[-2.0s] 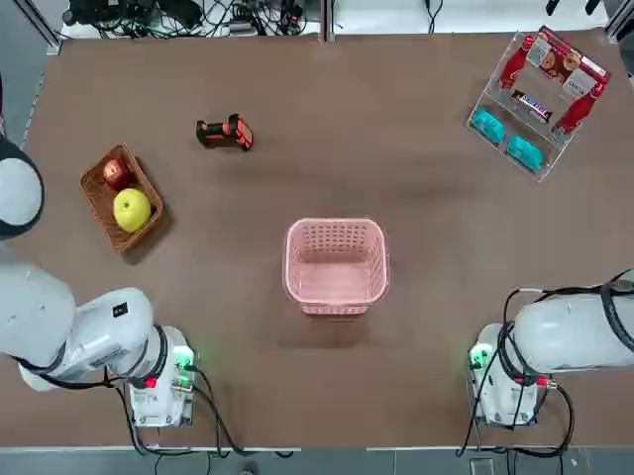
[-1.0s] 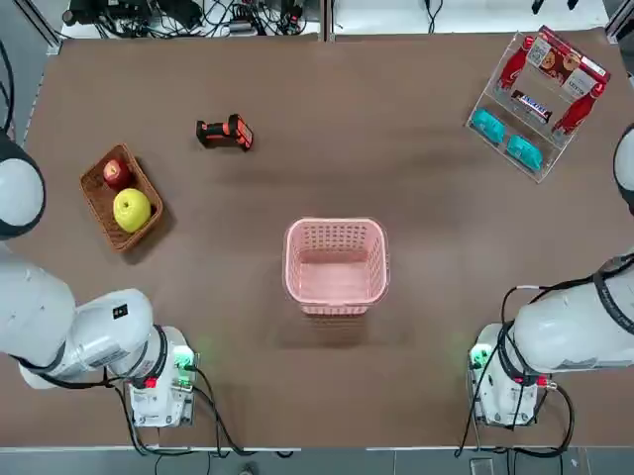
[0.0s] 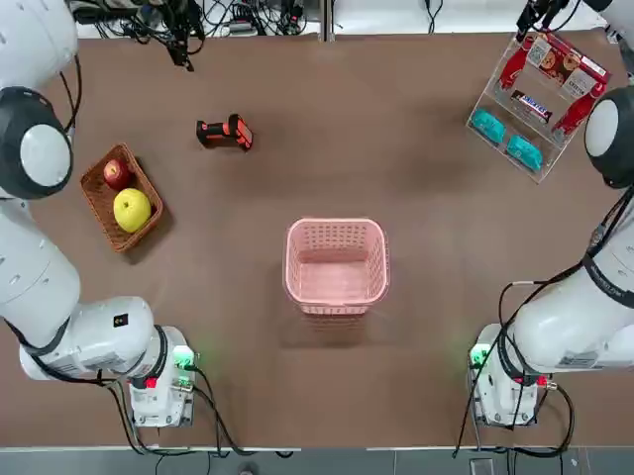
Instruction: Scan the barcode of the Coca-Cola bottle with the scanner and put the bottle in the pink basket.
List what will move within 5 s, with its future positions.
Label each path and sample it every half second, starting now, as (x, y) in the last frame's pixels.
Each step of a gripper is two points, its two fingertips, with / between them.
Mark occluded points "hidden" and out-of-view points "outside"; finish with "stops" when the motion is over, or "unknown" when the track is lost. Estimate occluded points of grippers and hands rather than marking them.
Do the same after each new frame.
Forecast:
red Coca-Cola bottle: (514, 65) (514, 65) (514, 65) (514, 65) (512, 65) (512, 65) (513, 64) (514, 64) (517, 61) (509, 63) (479, 70)
orange and black barcode scanner: (226, 132) (226, 132) (226, 132) (226, 132) (226, 132) (226, 132) (226, 132) (226, 131) (226, 130) (228, 121) (238, 100)
left gripper: (190, 71)/(194, 52) (203, 97)/(208, 77) (210, 119)/(217, 98) (207, 136)/(217, 115) (207, 141)/(218, 121) (208, 144)/(219, 123) (210, 144)/(219, 125) (213, 141)/(219, 125) (214, 136)/(218, 124) (216, 127)/(220, 115) (226, 108)/(228, 96)
right gripper: (519, 40)/(531, 29) (517, 47)/(529, 37) (516, 53)/(529, 45) (517, 53)/(530, 47) (516, 51)/(529, 47) (517, 49)/(529, 47) (519, 47)/(529, 47) (521, 43)/(530, 45) (525, 37)/(534, 39) (521, 36)/(530, 40) (495, 44)/(504, 49)

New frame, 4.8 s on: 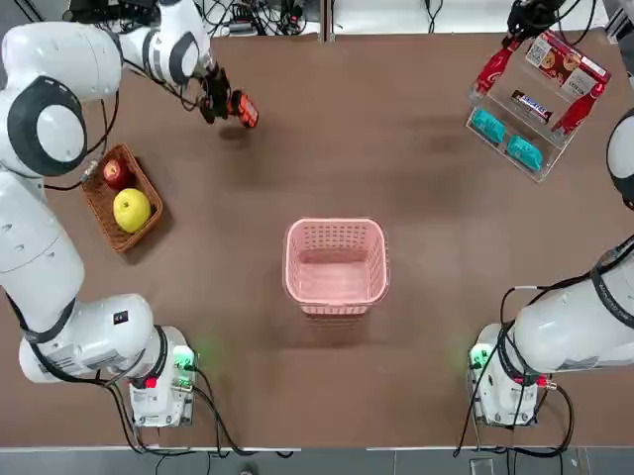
red Coca-Cola bottle: (493, 69) (458, 72) (422, 75) (389, 78) (372, 77) (353, 76) (336, 73) (332, 66) (334, 60) stops
orange and black barcode scanner: (231, 108) (248, 89) (264, 71) (280, 59) (284, 57) (285, 52) stops
left gripper: (219, 115)/(222, 103) (237, 97)/(238, 85) (255, 79)/(255, 67) (272, 68)/(270, 56) (276, 65)/(273, 54) (277, 62)/(274, 50) stops
right gripper: (508, 42)/(517, 46) (476, 48)/(484, 54) (443, 54)/(450, 62) (413, 60)/(418, 71) (395, 62)/(400, 73) (376, 62)/(380, 73) (359, 59)/(363, 70) (354, 53)/(358, 64) (356, 47)/(359, 59) stops

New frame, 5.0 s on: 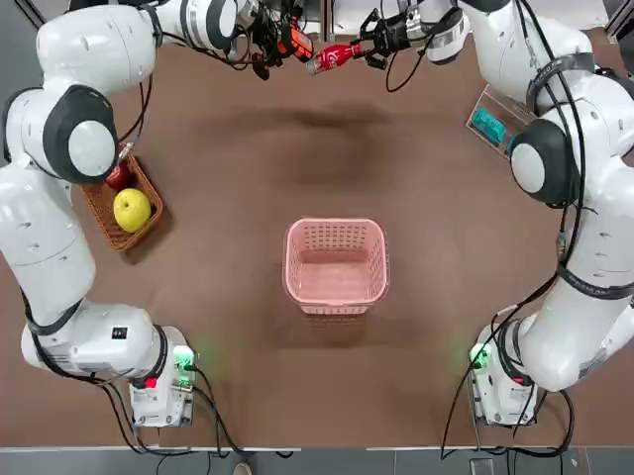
red Coca-Cola bottle: (335, 56) (346, 81) (357, 105) (369, 130) (360, 168) (351, 207) (342, 237) (342, 242) (341, 247) (340, 251) (339, 253)
orange and black barcode scanner: (285, 48) (271, 64) (257, 80) (243, 96) (238, 109) (234, 122) (231, 132) stops
left gripper: (276, 58)/(273, 47) (262, 73)/(261, 61) (247, 87)/(248, 76) (232, 102)/(235, 91) (228, 115)/(231, 104) (223, 128)/(226, 117) (220, 138)/(223, 126) (220, 139)/(223, 127) (221, 140)/(224, 127) (219, 143)/(226, 125) (216, 142)/(225, 120)
right gripper: (357, 45)/(360, 56) (367, 62)/(372, 73) (378, 79)/(385, 89) (388, 96)/(398, 105) (374, 134)/(384, 141) (360, 172)/(371, 178) (348, 203)/(359, 207) (345, 211)/(355, 215) (342, 218)/(353, 223) (340, 218)/(354, 227) (344, 204)/(361, 217)

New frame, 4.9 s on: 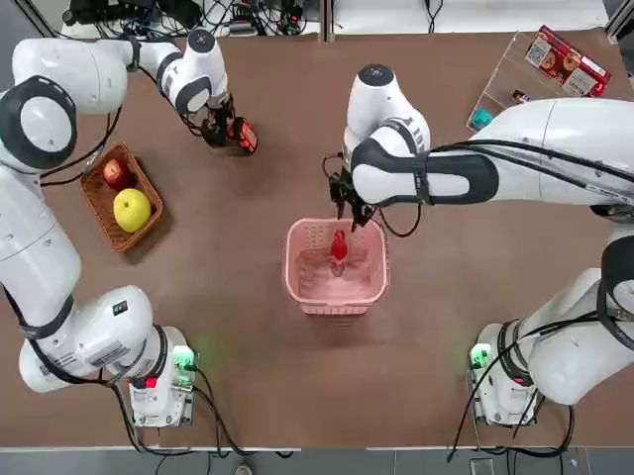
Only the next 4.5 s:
left gripper: (218, 145)/(227, 124) (207, 126)/(218, 103) (195, 106)/(210, 82) (157, 84)/(181, 65) outside outside outside outside outside outside
right gripper: (339, 218)/(355, 231) (366, 147)/(389, 165) (392, 77)/(423, 99) (476, 33)/(512, 39) (519, 16)/(558, 17) (551, 5)/(592, 6) (551, 4)/(592, 5) (551, 3)/(592, 3) outside outside

